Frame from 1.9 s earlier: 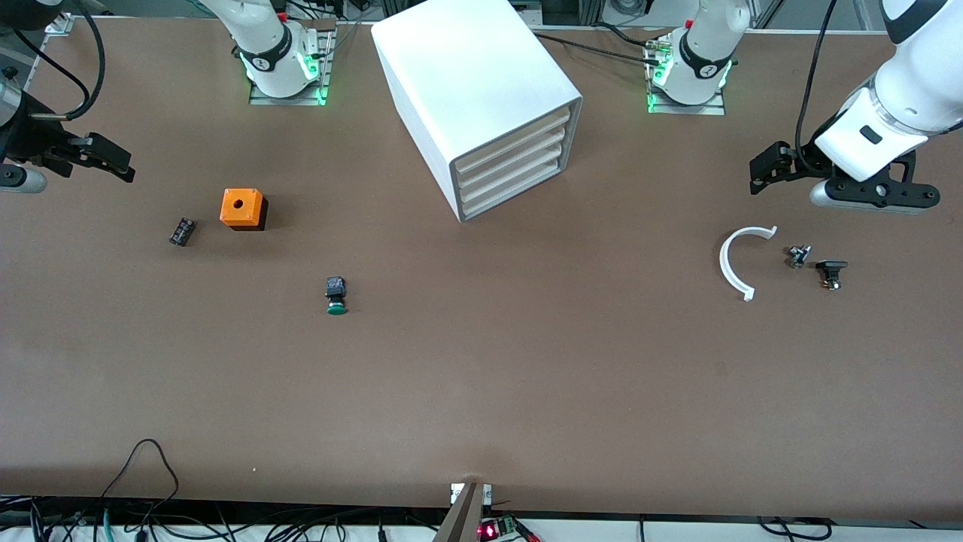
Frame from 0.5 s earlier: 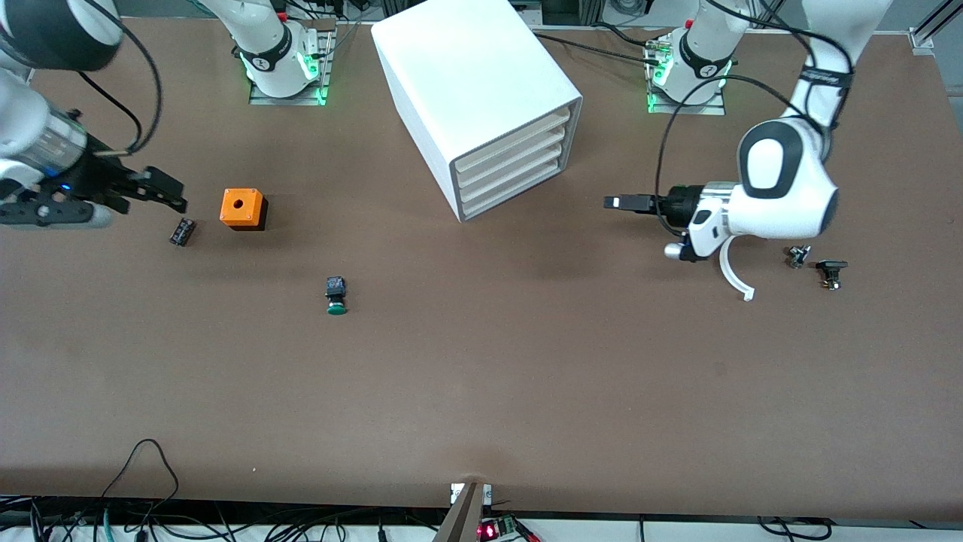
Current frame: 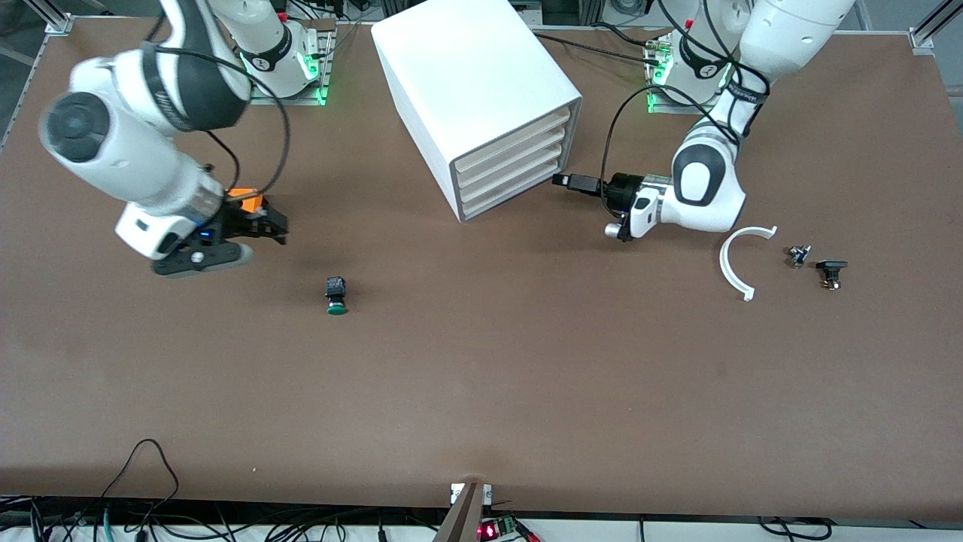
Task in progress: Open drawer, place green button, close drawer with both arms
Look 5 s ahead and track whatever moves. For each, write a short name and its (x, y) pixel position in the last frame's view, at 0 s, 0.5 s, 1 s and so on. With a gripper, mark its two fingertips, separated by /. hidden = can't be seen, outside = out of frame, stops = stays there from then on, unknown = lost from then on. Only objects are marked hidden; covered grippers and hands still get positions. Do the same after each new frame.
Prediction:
green push button: (336, 295) (336, 295) (336, 295) (336, 295) (336, 295) (336, 298) (336, 312) (337, 325) (387, 304) (473, 256) (526, 222)
white drawer: (497, 152) (497, 152) (497, 152) (525, 188) (534, 203) stops
robot's left gripper: (552, 180)/(566, 185) (530, 171)/(544, 178) (522, 162)/(529, 166) (560, 209)/(565, 212) (585, 234)/(596, 240) (679, 236)/(714, 256) (773, 200)/(828, 213) (789, 197)/(850, 201) stops
robot's right gripper: (233, 251)/(282, 242) (276, 266)/(320, 265) (294, 279)/(334, 281) (305, 287)/(344, 287) (307, 291)/(346, 288) (325, 289)/(349, 286) (332, 290)/(348, 288) (319, 316)/(337, 309) (382, 304)/(395, 288) (479, 258)/(485, 239) (515, 240)/(512, 223)

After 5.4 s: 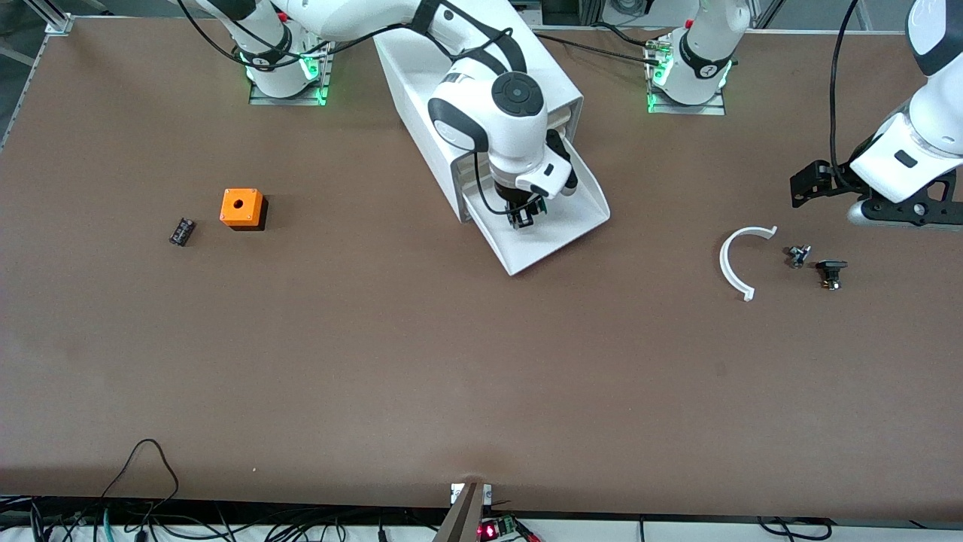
green push button: (528, 211) (531, 208) (532, 207) (533, 206) hidden (533, 206) (518, 185) hidden hidden hidden hidden
white drawer: (534, 203) (534, 203) (534, 203) (534, 203) (534, 203) (534, 203) (518, 181) (501, 158) stops
robot's left gripper: (795, 202)/(856, 205) (794, 204)/(854, 207) (789, 208)/(847, 211) (750, 251)/(800, 253) (651, 297)/(689, 291) (588, 282)/(622, 271) (545, 240)/(580, 233) (518, 189)/(554, 187) (538, 212)/(574, 206) (665, 243)/(710, 242) (757, 195)/(816, 197)
robot's right gripper: (517, 226)/(512, 210) (518, 223)/(511, 207) (528, 223)/(520, 198) (529, 251)/(523, 214) (445, 306)/(466, 266) (346, 286)/(395, 266) (217, 247)/(274, 261) (82, 222)/(143, 241) (54, 194)/(113, 207) (69, 176)/(126, 184) (74, 171)/(132, 173)

